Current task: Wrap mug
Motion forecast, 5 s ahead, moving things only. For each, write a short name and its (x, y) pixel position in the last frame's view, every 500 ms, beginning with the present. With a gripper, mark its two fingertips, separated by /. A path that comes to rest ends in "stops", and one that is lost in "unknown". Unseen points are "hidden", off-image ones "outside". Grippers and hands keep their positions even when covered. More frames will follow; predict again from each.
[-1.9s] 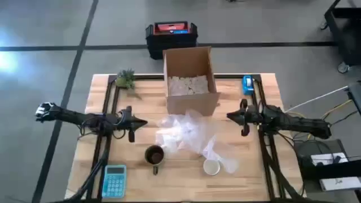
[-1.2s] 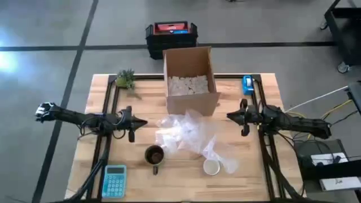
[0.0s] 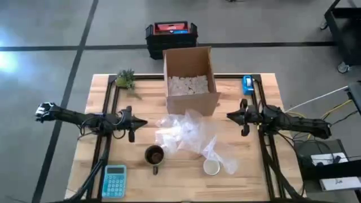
dark green mug: (155, 157) (155, 157) (155, 157) (155, 157) (155, 157) (155, 157) (155, 157) (154, 152) (147, 149) (138, 147) (131, 145)
bubble wrap sheet: (178, 132) (178, 132) (178, 132) (178, 132) (178, 132) (178, 132) (179, 131) (176, 128) (173, 127) (170, 127) (167, 126)
left gripper: (148, 122)/(148, 123) (148, 122)/(148, 123) (148, 122)/(148, 123) (146, 118)/(146, 119) (145, 113)/(145, 114) (155, 112)/(155, 113) (167, 123)/(166, 133) (163, 124)/(163, 127) (159, 123)/(159, 127) (155, 122)/(156, 127) (153, 121)/(153, 127)

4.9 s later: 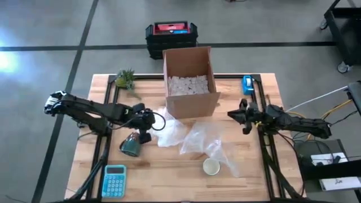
bubble wrap sheet: (168, 127) (164, 125) (161, 122) (162, 123) (162, 124) (163, 125) (164, 127) (164, 127) (162, 128) (164, 129) (166, 130)
bubble wrap sheet: (210, 146) (210, 146) (210, 146) (210, 146) (217, 145) (220, 145) stops
right gripper: (227, 113)/(227, 114) (221, 114)/(221, 116) (216, 116)/(216, 118) (207, 125)/(207, 127) (215, 125)/(215, 127) (199, 126)/(199, 128) (180, 128)/(180, 132) (175, 127)/(176, 135) (165, 127)/(165, 136) (171, 134)/(171, 136) (176, 133)/(176, 135)

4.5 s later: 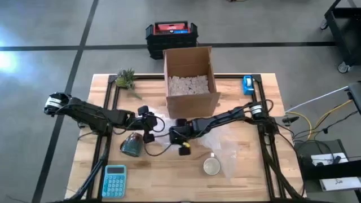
dark green mug: (131, 145) (131, 145) (131, 145) (131, 145) (131, 145) (131, 145) (132, 146) (132, 146) (130, 147) (128, 149) (126, 151)
bubble wrap sheet: (164, 129) (166, 130) (169, 131) (172, 132) (175, 133) (177, 133) (179, 134) (179, 134) (177, 135) (175, 138) (173, 141)
bubble wrap sheet: (219, 147) (221, 147) (222, 148) (223, 148) (224, 152) (226, 155) (227, 157) (227, 158) (228, 158) stops
left gripper: (152, 124)/(152, 126) (152, 127)/(152, 129) (152, 130)/(152, 132) (152, 133)/(152, 135) (152, 132)/(152, 135) (152, 132)/(152, 134) (151, 133)/(151, 135) (150, 136)/(150, 138) (149, 140)/(149, 142) (147, 144)/(147, 146) (146, 148)/(146, 150)
right gripper: (171, 134)/(171, 136) (176, 133)/(176, 135) (180, 131)/(180, 133) (184, 130)/(184, 132) (190, 130)/(190, 132) (196, 130)/(196, 132) (201, 129)/(201, 132) (203, 129)/(203, 131) (201, 130)/(201, 132) (199, 132)/(199, 134) (198, 134)/(198, 136)

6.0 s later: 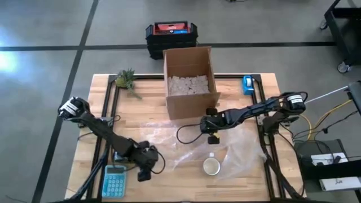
dark green mug: (124, 152) (124, 151) (125, 151) (125, 151) (126, 147) (130, 140) (134, 134) (136, 130) (140, 139) (157, 142) (177, 143)
bubble wrap sheet: (175, 144) (175, 144) (175, 144) (175, 144) (175, 144) (175, 144) (175, 144) (175, 144) (178, 147) (181, 148) (183, 148)
left gripper: (146, 148)/(148, 156) (148, 145)/(153, 155) (135, 148)/(144, 154) (117, 155)/(127, 157) (120, 150)/(127, 152) (126, 144)/(129, 146) (129, 139)/(132, 141) (131, 134)/(134, 136) (135, 141)/(138, 143) (152, 142)/(153, 145) (171, 142)/(171, 145)
right gripper: (204, 127)/(204, 130) (204, 127)/(204, 130) (204, 127)/(204, 130) (204, 127)/(204, 130) (204, 127)/(204, 130) (203, 127)/(203, 130) (203, 127)/(203, 130) (203, 127)/(203, 130) (202, 127)/(202, 130) (208, 128)/(208, 133) (216, 130)/(216, 136)

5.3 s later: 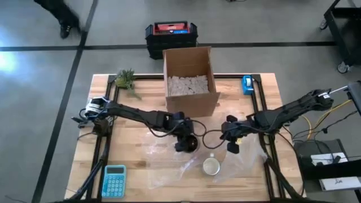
dark green mug: (188, 144) (192, 141) (194, 140) (187, 141) (173, 145) stops
bubble wrap sheet: (184, 148) (185, 148) (185, 149) (180, 150) (169, 154) (169, 154) stops
bubble wrap sheet: (240, 154) (240, 154) (240, 154) (239, 155) (237, 161) (237, 162) stops
left gripper: (183, 142)/(182, 145) (175, 143)/(174, 149) (166, 144)/(166, 152) (155, 148)/(155, 151) (141, 150)/(141, 153) (144, 146)/(142, 154) (152, 149)/(151, 155) (159, 152)/(157, 155) stops
right gripper: (221, 130)/(221, 139) (222, 129)/(221, 137) (222, 129)/(221, 136) (220, 131)/(219, 134) (222, 127)/(221, 130) (223, 126)/(222, 133) (215, 130)/(214, 135) (215, 130)/(214, 134) (222, 123)/(224, 132) (205, 129)/(207, 133) (194, 135)/(195, 141)

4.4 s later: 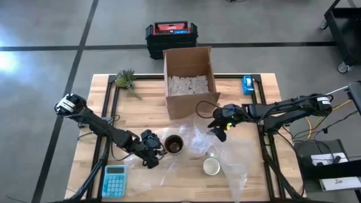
bubble wrap sheet: (168, 153) (166, 155) (167, 154) (168, 153) (169, 153) (170, 153) (170, 153) (167, 154) (162, 159) (159, 160) (159, 161)
left gripper: (159, 152)/(157, 155) (159, 152)/(158, 155) (160, 152)/(159, 155) (160, 153)/(159, 155) (161, 153)/(160, 156) (161, 153)/(160, 156) (161, 153)/(160, 156) (161, 153)/(160, 156) (161, 153)/(160, 156) (158, 148)/(156, 156) (169, 144)/(165, 155)
right gripper: (208, 127)/(210, 131) (194, 136)/(195, 142) (194, 131)/(195, 138) (194, 127)/(196, 134) (197, 123)/(198, 131) (210, 121)/(209, 129) (213, 123)/(210, 130) (200, 131)/(198, 134) (183, 142)/(181, 144) (172, 146)/(172, 148) (170, 146)/(171, 149)

